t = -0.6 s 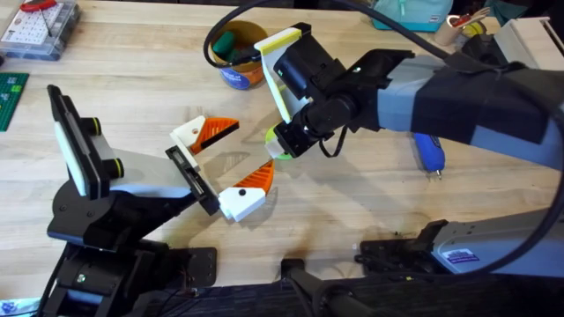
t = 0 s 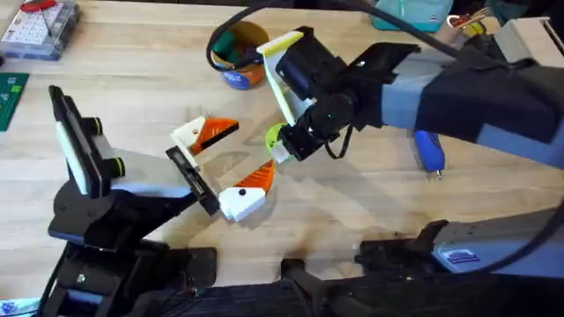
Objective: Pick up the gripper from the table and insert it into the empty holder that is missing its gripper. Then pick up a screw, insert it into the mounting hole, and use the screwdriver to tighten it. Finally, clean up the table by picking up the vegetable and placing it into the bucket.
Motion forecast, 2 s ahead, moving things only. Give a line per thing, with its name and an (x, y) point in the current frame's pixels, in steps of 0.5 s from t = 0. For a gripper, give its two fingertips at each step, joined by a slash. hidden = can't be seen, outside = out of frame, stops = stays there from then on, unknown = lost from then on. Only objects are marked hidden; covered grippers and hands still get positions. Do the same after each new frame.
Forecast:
right gripper: (273, 154)/(301, 119) (270, 158)/(298, 124) (271, 156)/(295, 126) stops

